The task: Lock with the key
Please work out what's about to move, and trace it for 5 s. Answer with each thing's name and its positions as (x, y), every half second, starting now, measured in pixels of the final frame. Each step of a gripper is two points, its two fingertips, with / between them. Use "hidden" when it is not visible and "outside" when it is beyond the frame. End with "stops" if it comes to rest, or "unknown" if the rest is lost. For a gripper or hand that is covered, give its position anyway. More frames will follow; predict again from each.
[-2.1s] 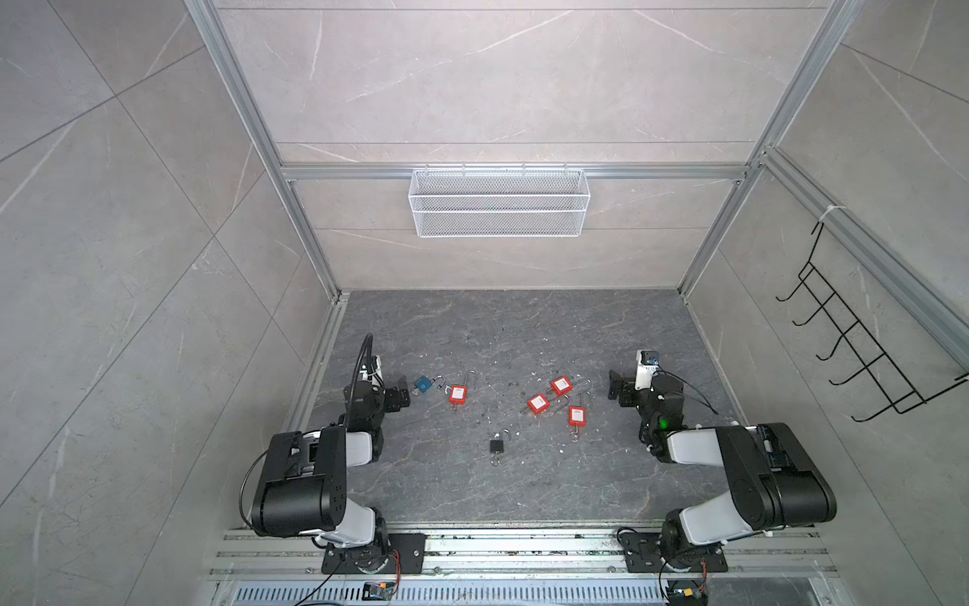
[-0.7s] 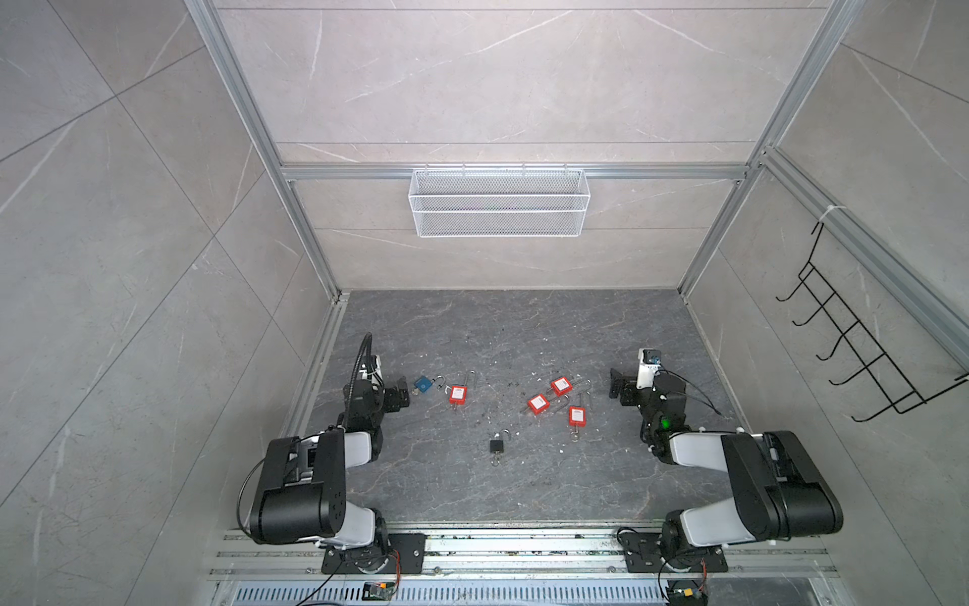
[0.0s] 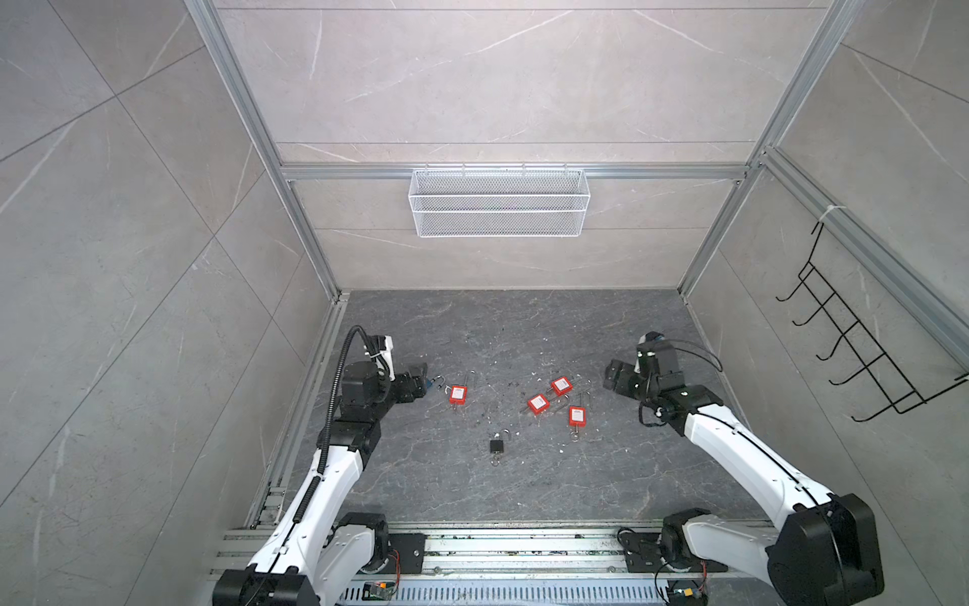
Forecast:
robot's left gripper: (391, 369)/(423, 365) (411, 394)/(441, 389) (414, 398)/(444, 394) (413, 400)/(444, 396) (412, 398)/(444, 394) (416, 391)/(448, 388) (434, 376)/(464, 386) (433, 387)/(463, 396) (432, 391)/(462, 397) (435, 392)/(464, 398) (451, 382)/(471, 396)
robot's right gripper: (609, 370)/(642, 380) (574, 412)/(605, 418) (568, 414)/(595, 416) (568, 417)/(589, 418) (568, 417)/(585, 418) (574, 413)/(588, 411) (569, 406)/(584, 396) (571, 420)/(595, 417) (569, 420)/(589, 420) (573, 421)/(588, 420) (568, 415)/(578, 404)

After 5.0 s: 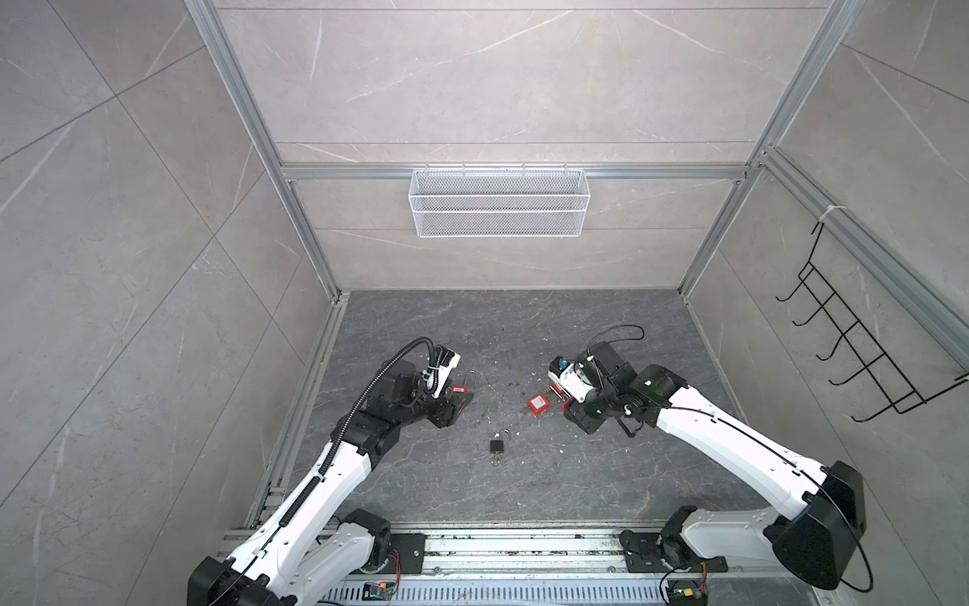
red padlock: (569, 408) (553, 425) (542, 433) stops
robot's left gripper: (451, 382)/(471, 396) (492, 397)/(500, 424) (508, 411)/(512, 432) (514, 420)/(516, 433) (515, 426)/(515, 427) (519, 425)/(520, 427) (524, 432)/(524, 433) (522, 428)/(523, 437) (519, 428)/(520, 440) (516, 432)/(517, 440) (522, 441)/(522, 442)
robot's right gripper: (568, 415)/(578, 404) (557, 439)/(557, 421) (548, 446)/(547, 427) (543, 443)/(542, 425) (544, 442)/(542, 423) (556, 448)/(554, 422) (556, 447)/(554, 431) stops

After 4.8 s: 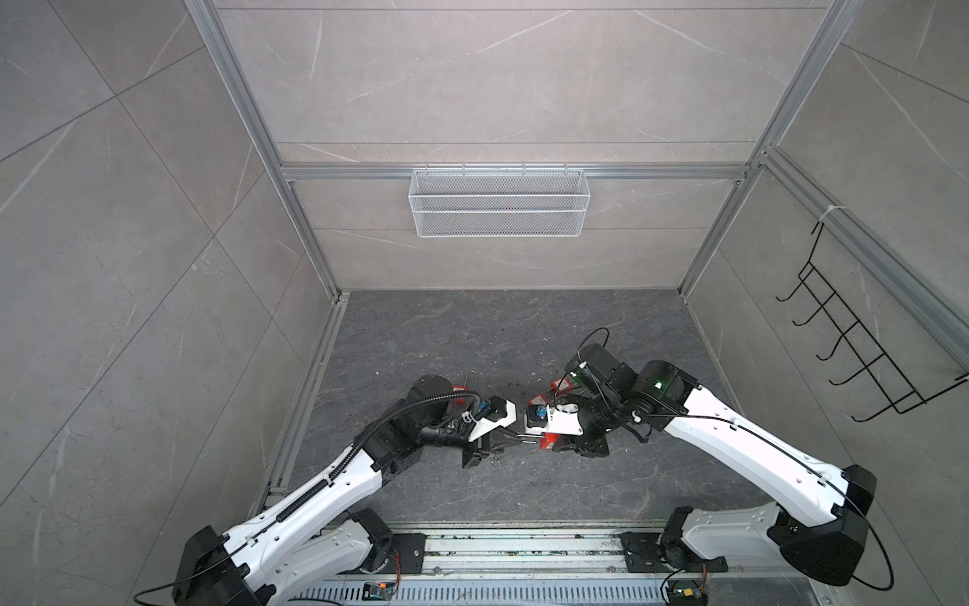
robot's right gripper: (555, 449)/(553, 439) (556, 448)/(554, 438) (549, 450)/(547, 441) (550, 448)/(548, 438) (549, 443)/(548, 421) (571, 436)/(573, 414) (562, 437)/(563, 419) (569, 431)/(570, 409) (576, 443)/(575, 424) (569, 437)/(569, 434) (569, 442)/(569, 441)

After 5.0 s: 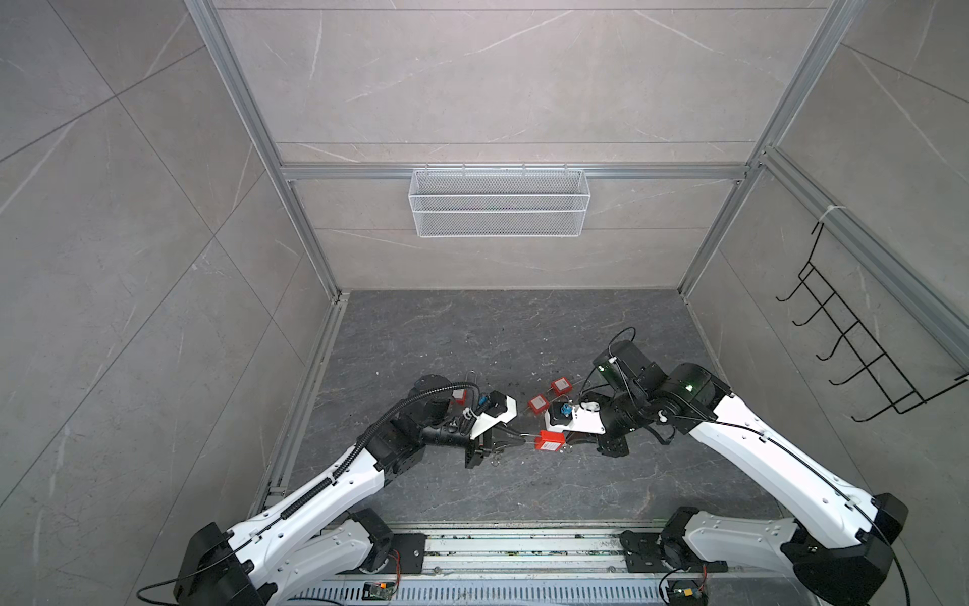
red padlock: (547, 441) (542, 439) (544, 438) (550, 441) (554, 450) (555, 459) stops
small silver key: (571, 442) (569, 441) (597, 423) (614, 417) (617, 427) (618, 426) (619, 415) (598, 420) (577, 439) (570, 455) (569, 454)
robot's left gripper: (523, 438)/(523, 439) (520, 438)/(520, 439) (525, 431)/(525, 432) (540, 432)/(540, 433) (548, 439)/(548, 440) (549, 437)/(549, 442) (556, 417)/(558, 427) (508, 387)/(515, 398) (471, 397)/(483, 407) (463, 405)/(476, 414) (457, 410)/(472, 419)
robot's right gripper: (569, 442)/(569, 441) (582, 442)/(582, 442) (609, 428)/(609, 428) (626, 422)/(626, 422) (629, 435)/(629, 435) (629, 434)/(629, 434) (628, 423)/(628, 423) (610, 415)/(610, 415) (582, 437)/(582, 437) (572, 455)/(572, 455) (564, 442)/(579, 440)

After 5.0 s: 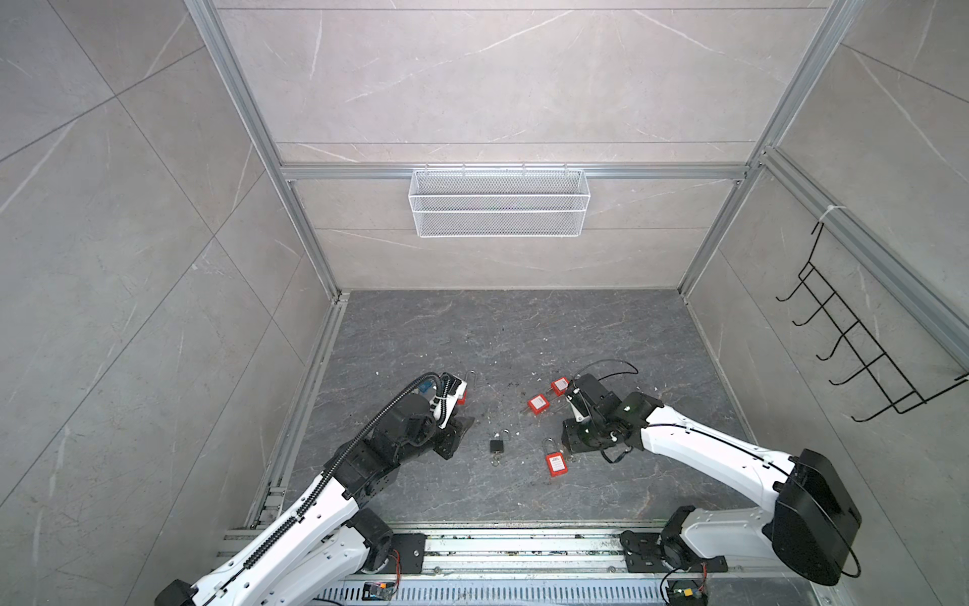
small black padlock: (497, 445) (497, 445) (497, 445) (497, 445) (499, 445) (501, 445) (503, 445) (510, 442) (518, 443) (526, 443) (533, 444)
robot's left gripper: (457, 410)/(472, 419) (424, 403)/(453, 408) (414, 406)/(442, 404) (422, 407)/(449, 406) (422, 409)/(449, 408) (422, 409)/(449, 408) (422, 409)/(449, 408) (422, 407)/(450, 412) (451, 403)/(470, 426) (486, 408)/(491, 433) (504, 420)/(504, 442)
robot's right gripper: (564, 442)/(579, 440) (510, 439)/(530, 437) (489, 448)/(511, 444) (489, 448)/(510, 445) (494, 450)/(512, 446) (497, 450)/(512, 446) (497, 450)/(509, 446) (508, 440)/(519, 433) (523, 438)/(528, 426) (531, 449)/(532, 436) (538, 455)/(537, 442)

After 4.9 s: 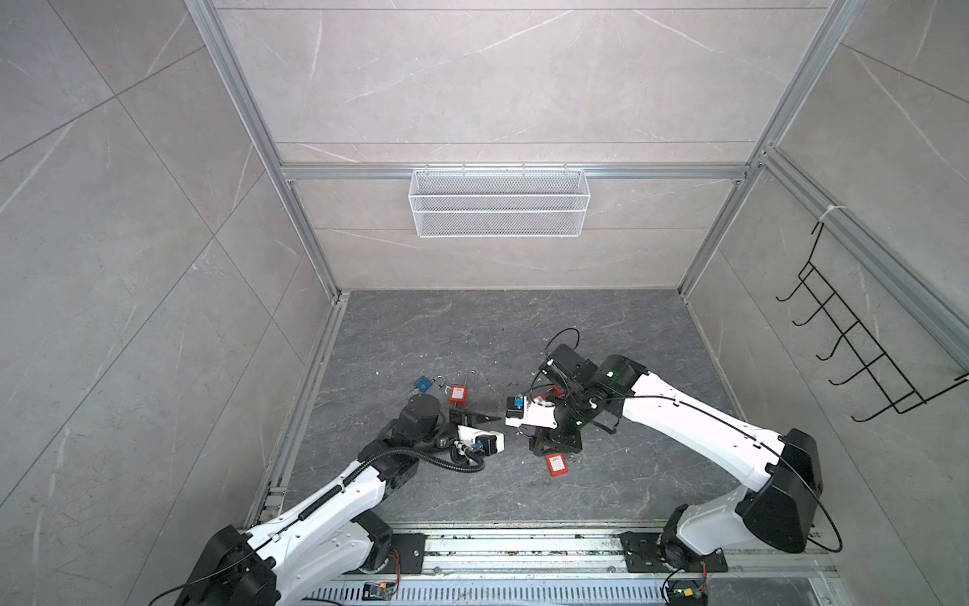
robot's left gripper: (500, 419)/(501, 441) (516, 424)/(514, 445) (519, 429)/(518, 438) (522, 436)/(521, 442) (520, 443)/(520, 444) (513, 438)/(513, 440) (512, 442)/(513, 443) (514, 447)/(514, 448) (514, 446)/(514, 448) (509, 442)/(511, 452) (513, 451)/(513, 453)
robot's right gripper: (538, 453)/(537, 440) (537, 457)/(536, 445) (536, 460)/(535, 447) (536, 461)/(535, 450) (537, 460)/(535, 441) (547, 442)/(547, 420) (538, 457)/(536, 435) (530, 454)/(529, 438) (529, 452)/(529, 446) stops

